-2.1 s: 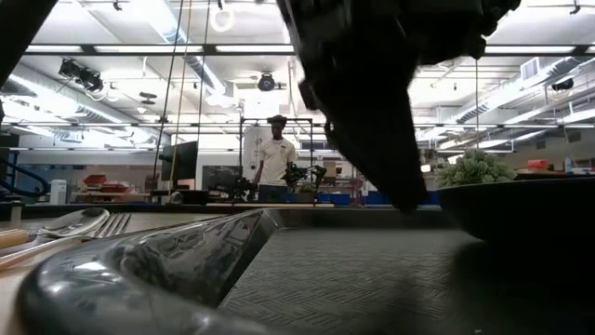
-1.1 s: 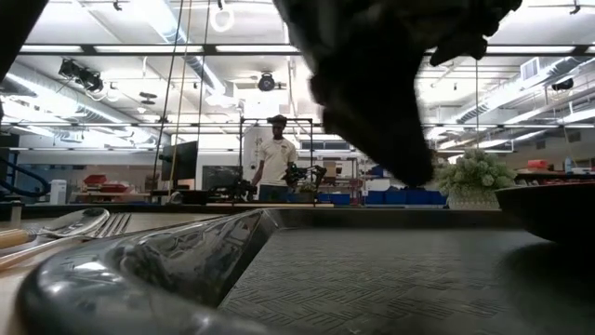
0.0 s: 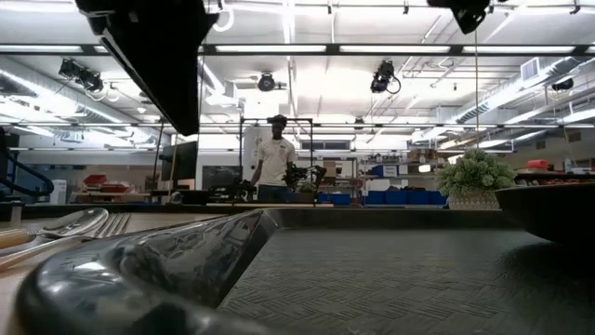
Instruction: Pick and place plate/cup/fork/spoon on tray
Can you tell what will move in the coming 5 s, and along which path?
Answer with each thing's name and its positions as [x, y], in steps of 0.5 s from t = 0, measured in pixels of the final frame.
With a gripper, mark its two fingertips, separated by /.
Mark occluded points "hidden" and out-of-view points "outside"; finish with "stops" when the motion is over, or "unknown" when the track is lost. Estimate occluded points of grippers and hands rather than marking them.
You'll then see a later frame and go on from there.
fork with orange-brown handle: [61, 241] [61, 241] [61, 241] [61, 241] [61, 241] [61, 241] [65, 242] [68, 242] [76, 234] [162, 192] [296, 135]
robot's left gripper: [187, 134]/[192, 137] [144, 162]/[144, 162] [118, 155]/[123, 155] [139, 163]/[171, 156] [115, 181]/[150, 172] [67, 214]/[106, 214] [56, 237]/[93, 242] [61, 254]/[82, 257] [84, 254]/[89, 255] [180, 193]/[185, 192] [327, 159]/[332, 156]
robot's right gripper: [429, 3]/[429, 3] outside outside outside outside outside outside outside outside outside outside

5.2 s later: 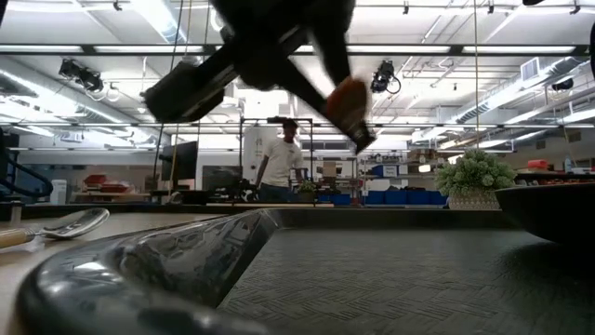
fork with orange-brown handle: [350, 112] [492, 120] [533, 187] [525, 270] [525, 270] [525, 270] [525, 270] [504, 253] stops
robot's left gripper: [362, 140]/[366, 136] [461, 151]/[466, 147] [465, 203]/[471, 199] [466, 218]/[484, 208] [481, 230]/[518, 216] [496, 265]/[528, 260] [553, 262]/outside outside outside [292, 129]/[293, 128] [54, 124]/[59, 125]

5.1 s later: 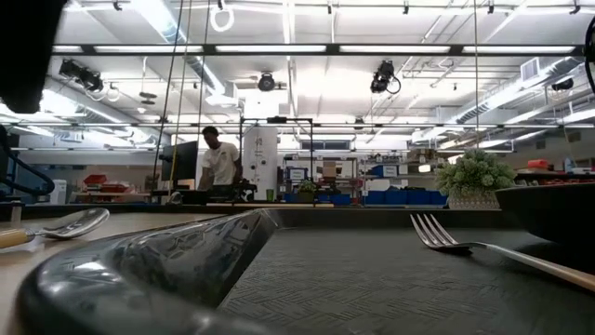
spoon with light wooden handle: [53, 229] [53, 229] [53, 229] [53, 229] [57, 230] [65, 212] [133, 182] [302, 159] [347, 199] [392, 240] [400, 282]
robot's left gripper: [21, 116]/[24, 117] outside outside/[27, 198] outside/[46, 241] outside/[0, 275] [9, 237]/[27, 237] [171, 188]/[186, 182] [311, 178]/[326, 166] [362, 183]/[380, 170] [353, 238]/[381, 220] [342, 221]/[393, 191]

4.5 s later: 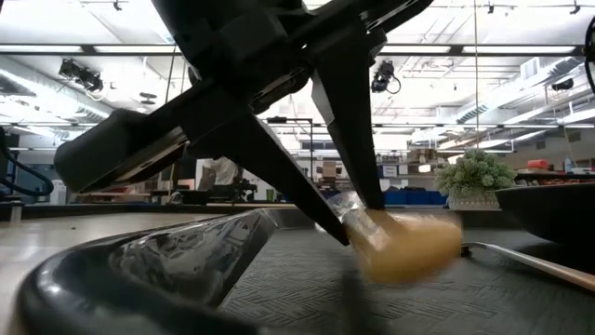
spoon with light wooden handle: [392, 240] [400, 282] stops
robot's left gripper: [353, 238]/[381, 220] [342, 221]/[393, 191] outside [434, 3]/outside [390, 35]/[400, 35] outside outside outside outside outside outside
robot's right gripper: outside outside outside [497, 4]/[497, 5] [466, 53]/[466, 53] [454, 105]/[454, 106] [453, 102]/[453, 103] stops

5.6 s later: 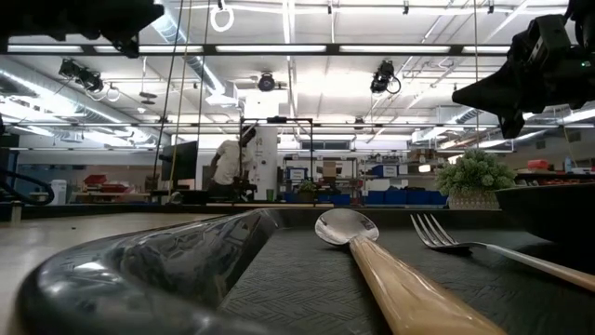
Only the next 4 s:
robot's left gripper: [165, 8]/outside [132, 32]/[117, 24] [125, 58]/[109, 55] [127, 65]/[111, 63] [128, 53]/[114, 52] stops

